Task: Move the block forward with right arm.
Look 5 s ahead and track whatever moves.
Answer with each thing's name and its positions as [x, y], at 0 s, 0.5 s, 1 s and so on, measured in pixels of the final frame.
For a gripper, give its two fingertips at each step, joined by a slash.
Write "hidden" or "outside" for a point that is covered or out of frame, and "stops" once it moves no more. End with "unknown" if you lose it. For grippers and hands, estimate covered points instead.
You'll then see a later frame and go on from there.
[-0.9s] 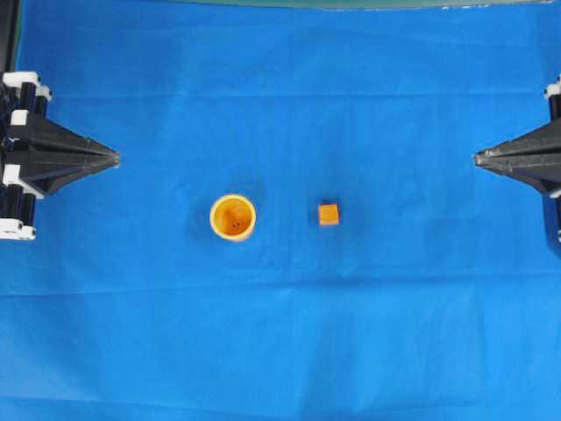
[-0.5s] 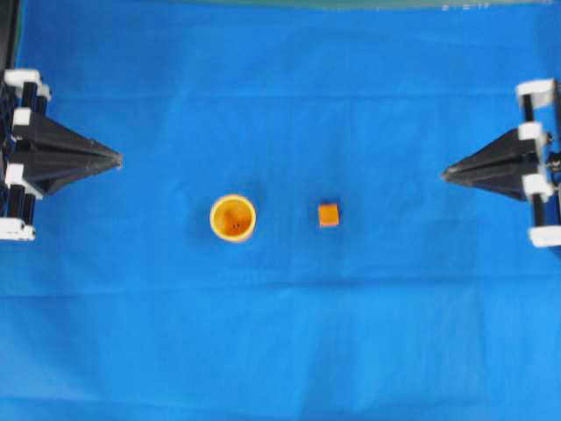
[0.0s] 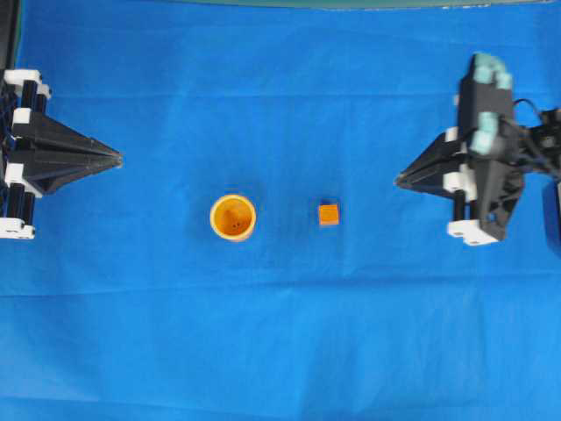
orange block: [329, 214] [329, 214] [329, 214] [329, 214] [328, 215] [327, 218] [326, 220] [330, 221] [345, 218] [356, 213] [364, 222]
robot's left gripper: [114, 176]/[114, 187] [109, 173]/[108, 185] [102, 171]/[101, 183] [102, 171]/[101, 183] [101, 170]/[100, 182] [101, 170]/[100, 182] [100, 170]/[100, 182] [100, 170]/[99, 182] stops
robot's right gripper: [393, 197]/[394, 178] [359, 213]/[362, 178] [340, 238]/[342, 190] [326, 250]/[321, 204] [325, 241]/[318, 190] [323, 242]/[316, 193] [316, 250]/[308, 200] [315, 251]/[307, 207] [337, 251]/[329, 208] [349, 245]/[343, 198] [354, 253]/[349, 203]

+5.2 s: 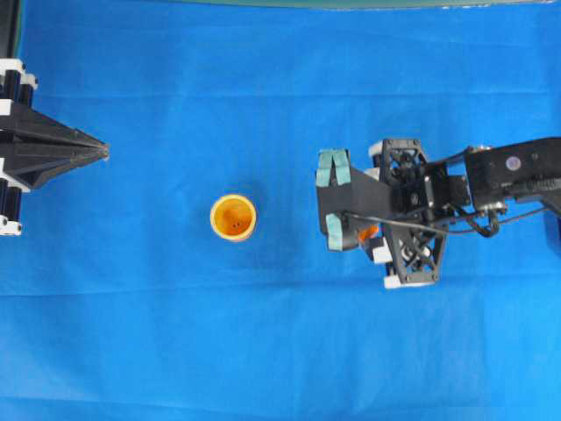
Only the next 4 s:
robot's right gripper: [356, 263]/[350, 212] [358, 312]/[349, 258] [364, 362]/[352, 303] [368, 416]/[352, 353] outside/[340, 379] outside/[343, 386] outside/[344, 384] outside/[343, 387] outside/[341, 391]

